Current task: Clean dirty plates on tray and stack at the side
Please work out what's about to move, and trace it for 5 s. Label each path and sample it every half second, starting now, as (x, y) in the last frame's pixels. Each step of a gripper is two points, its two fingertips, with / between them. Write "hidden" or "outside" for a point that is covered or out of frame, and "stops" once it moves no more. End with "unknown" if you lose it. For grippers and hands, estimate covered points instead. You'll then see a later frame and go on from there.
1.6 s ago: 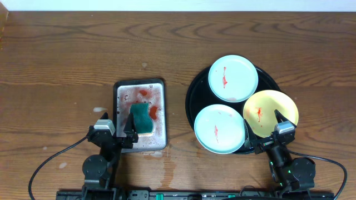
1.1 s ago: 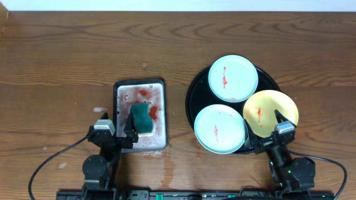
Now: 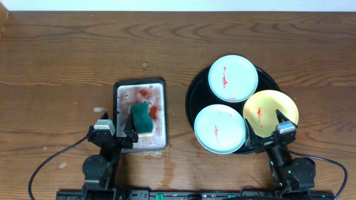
green and yellow sponge: (142, 119) (142, 119) (142, 119) (142, 119) (142, 119) (142, 119) (142, 120) (142, 122) (142, 125) (142, 125) (149, 125)
mint green plate: (220, 129) (220, 129) (220, 129) (218, 128) (217, 127) (218, 122) (220, 118) stops
robot's left gripper: (108, 114)/(131, 114) (101, 109)/(126, 108) (111, 102)/(136, 99) (116, 114)/(139, 110) (116, 116)/(138, 113) (120, 120)/(140, 117) (131, 124)/(143, 120) (142, 123)/(149, 121) (128, 119)/(144, 116) (138, 122)/(141, 121) (145, 113)/(146, 112)
robot's right gripper: (246, 119)/(274, 111) (245, 117)/(272, 110) (241, 85)/(269, 84) (233, 125)/(250, 128) (238, 136)/(241, 136) (246, 119)/(246, 119) (243, 120)/(243, 120) stops

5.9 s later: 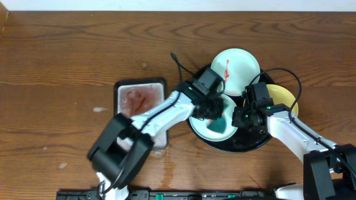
green and yellow sponge: (217, 121) (202, 116) (216, 120) (218, 118) (193, 107) (167, 106) (148, 111) (140, 113) stops
mint green plate: (214, 117) (213, 114) (212, 114) (211, 113) (212, 114) (220, 118) (228, 106) (228, 97) (225, 90) stops
robot's left gripper: (218, 115)/(220, 115) (192, 108)/(194, 108) (221, 105)/(222, 105) (214, 113)/(216, 113) (194, 98)/(195, 98) (158, 96)/(160, 96) (129, 104)/(141, 101) (127, 100)/(146, 95) (122, 100)/(145, 95) stops
robot's right gripper: (236, 120)/(236, 120) (234, 120)/(234, 120) (234, 120)/(234, 120) (234, 120)/(234, 120) (234, 121)/(234, 121) (246, 115)/(246, 115) (256, 96)/(256, 96) (247, 94)/(247, 94) (247, 88)/(247, 88) stops

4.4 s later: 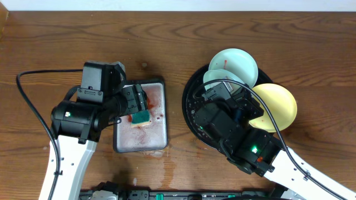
mint green plate: (225, 89) (225, 89) (244, 86) (263, 83) (281, 81) (295, 87) (309, 94) (317, 98) stops
yellow plate: (269, 108) (269, 108) (269, 108) (269, 108) (269, 108) (269, 108) (269, 108) (269, 108) (270, 108) (267, 107) (252, 109)
robot's right gripper: (246, 86)/(246, 86) (246, 86)/(246, 86) (246, 86)/(246, 86) (242, 88)/(242, 88) (311, 89)/(311, 89) (343, 109)/(343, 109) (311, 95)/(318, 102) (288, 106)/(296, 109) (292, 106)/(299, 108) (289, 110)/(293, 111) (281, 113)/(281, 113)

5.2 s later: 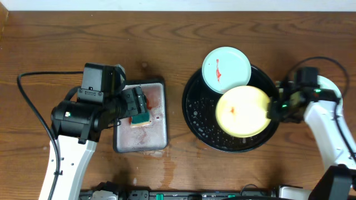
green and yellow sponge: (140, 113) (140, 113) (140, 113) (140, 113) (140, 113) (141, 114) (141, 117) (144, 109) (169, 106) (209, 115) (211, 118)
yellow plate: (243, 111) (230, 120) (229, 121) (229, 121) (229, 121) (229, 121) (229, 121) (229, 121) (228, 119) (225, 117) (223, 116)
robot's left gripper: (122, 103)/(145, 98) (123, 106)/(144, 100) (131, 118)/(142, 114) (138, 114)/(143, 112) (125, 102)/(142, 98) (135, 108)/(141, 107) (132, 116)/(144, 112) (137, 114)/(139, 113) (179, 100)/(180, 100) (220, 113)/(221, 113) (209, 120)/(210, 121)
robot's right gripper: (266, 115)/(266, 115) (251, 114)/(258, 115) (260, 100)/(268, 100) (260, 102)/(268, 102) (260, 102)/(268, 102) (260, 102)/(268, 102) (258, 104)/(268, 104) (259, 107)/(268, 108) (249, 117)/(255, 118) (247, 118)/(247, 118) (246, 118)/(246, 118)

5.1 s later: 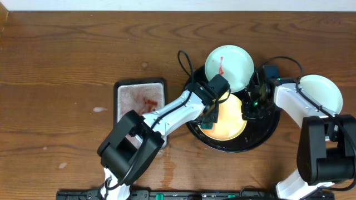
green and yellow sponge: (207, 118) (222, 120) (220, 117) (212, 111) (220, 112) (209, 117) (189, 111) (151, 103) (142, 111) stops
yellow plate: (222, 116) (222, 116) (220, 115) (219, 114) (219, 114) (219, 114) (220, 114) (228, 112) (233, 102) (234, 96) (233, 95)
robot's left gripper: (204, 118)/(205, 118) (227, 115)/(228, 115) (213, 119)/(214, 119) (204, 106)/(205, 106) (233, 118)/(234, 118) (202, 114)/(203, 115) (190, 104)/(191, 105) (143, 97)/(146, 97) (130, 97)/(147, 94) (115, 97)/(141, 91) (115, 97)/(141, 91)
robot's right gripper: (244, 118)/(244, 118) (244, 118)/(244, 118) (243, 118)/(243, 118) (241, 118)/(241, 118) (242, 118)/(242, 118) (242, 118)/(242, 118) (243, 116)/(243, 116) (254, 110)/(254, 110) (256, 100)/(256, 100) (255, 96)/(255, 96) (255, 96)/(255, 96)

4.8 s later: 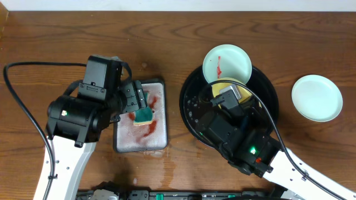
yellow plate: (233, 95) (233, 95) (233, 94) (233, 94) (234, 94) (235, 94) (238, 95) (246, 95) (258, 92) (301, 86) (318, 99)
robot's right gripper: (255, 96)/(255, 96) (255, 96)/(255, 96) (255, 96)/(255, 96) (255, 96)/(255, 96) (255, 96)/(255, 96) (256, 95)/(256, 95) (264, 92)/(264, 92) (254, 90)/(254, 90) (254, 99)/(254, 99) (327, 103)/(327, 103) (336, 105)/(341, 116)

